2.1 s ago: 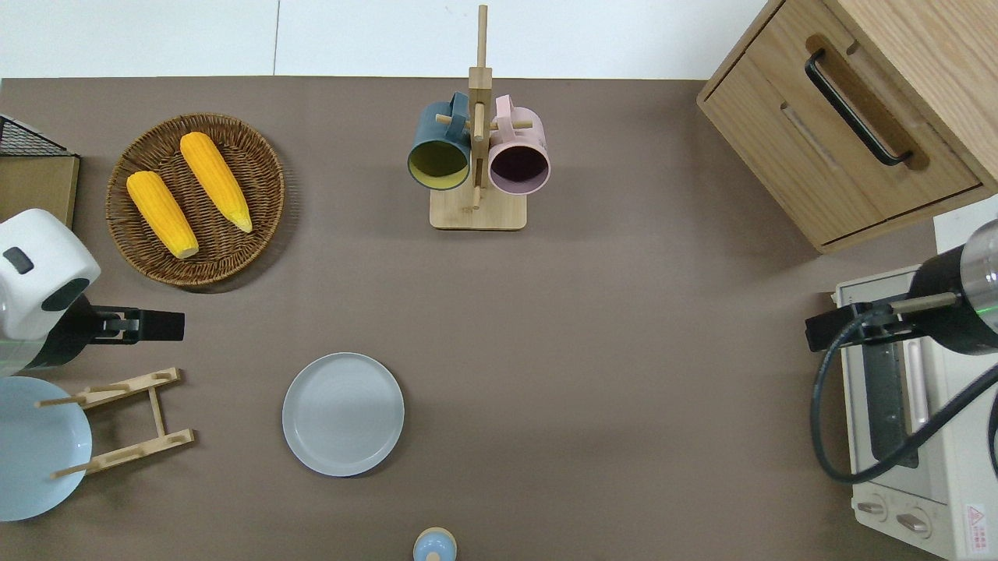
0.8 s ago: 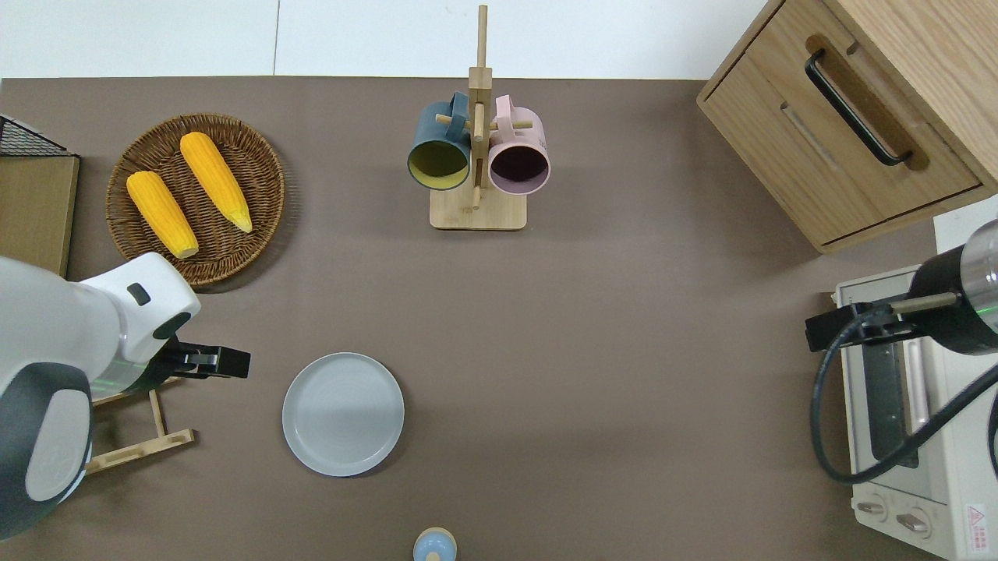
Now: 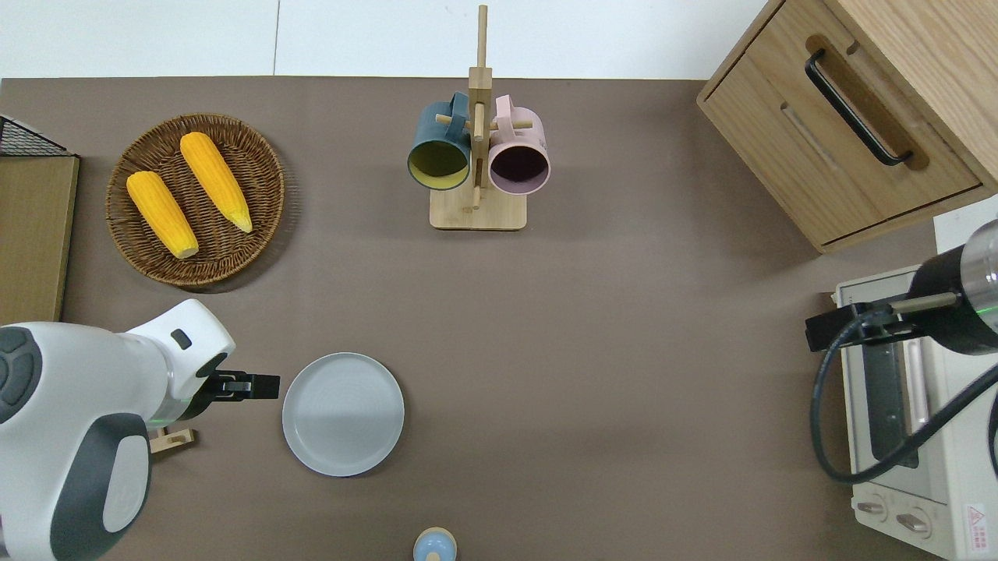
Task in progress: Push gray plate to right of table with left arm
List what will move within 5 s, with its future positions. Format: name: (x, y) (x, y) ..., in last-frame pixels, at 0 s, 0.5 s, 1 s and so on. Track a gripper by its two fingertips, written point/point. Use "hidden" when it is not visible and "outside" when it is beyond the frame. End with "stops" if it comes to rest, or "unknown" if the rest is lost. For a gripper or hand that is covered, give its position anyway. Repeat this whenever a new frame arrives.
gray plate: (343, 415) (343, 415) (343, 415) (343, 415) (343, 415) (346, 416) (357, 416) (387, 416) (438, 409) (474, 408) (526, 406)
robot's left gripper: (272, 401)/(208, 401) (289, 412)/(229, 411) (310, 420)/(254, 417) (316, 423)/(261, 420) (303, 421)/(283, 420) (295, 419)/(290, 419) (317, 420)/(316, 420) (349, 420)/(348, 420) (397, 413)/(396, 413) (440, 415)/(439, 415) (477, 415)/(476, 415)

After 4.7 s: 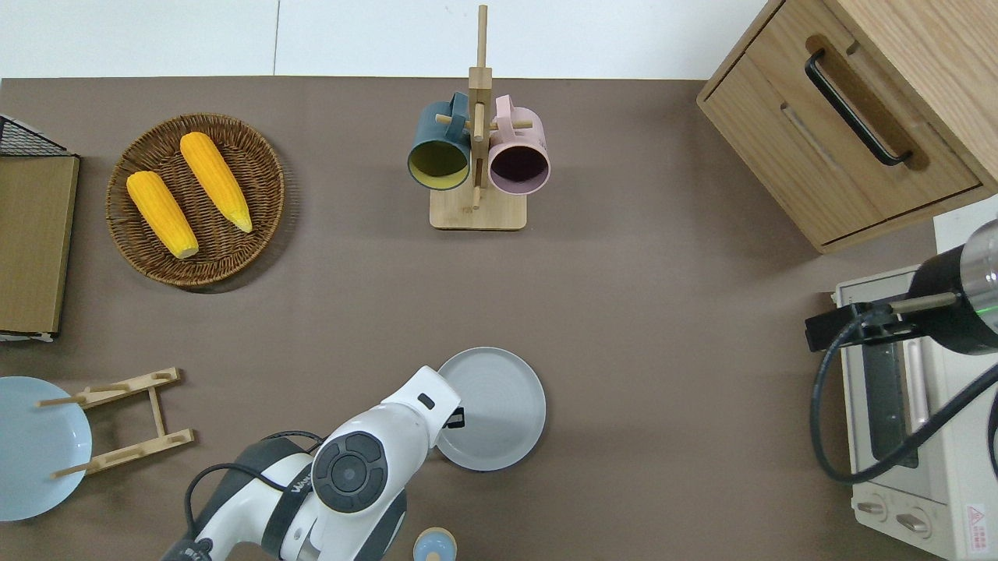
gray plate: (487, 408) (547, 405) (571, 402) (593, 398) (600, 396) stops
robot's left gripper: (453, 415)/(452, 415) (489, 415)/(488, 415) (524, 411)/(523, 411) (543, 407)/(542, 407) (547, 405)/(542, 406) (570, 401)/(522, 408) (565, 398)/(512, 406) (527, 387)/(471, 393) (480, 383)/(420, 386) (415, 381)/(350, 381) (347, 384)/(279, 380)

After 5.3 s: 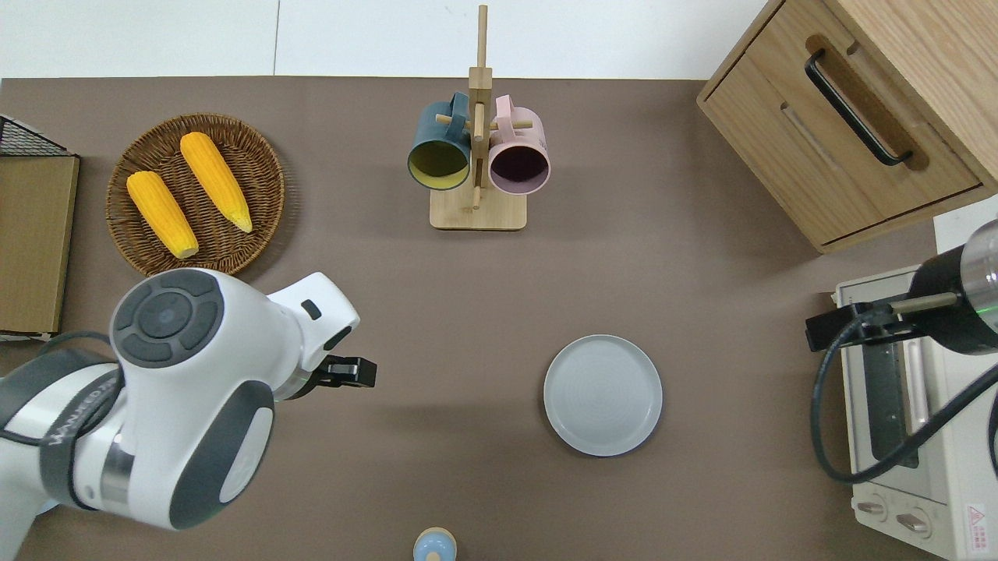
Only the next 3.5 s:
robot's left gripper: (301, 386)/(230, 381) (218, 388)/(141, 381) (161, 388)/(83, 382) (147, 382)/(66, 376) (152, 370)/(71, 362) (149, 358)/(67, 360) (142, 359)/(57, 360) (139, 358)/(54, 360)

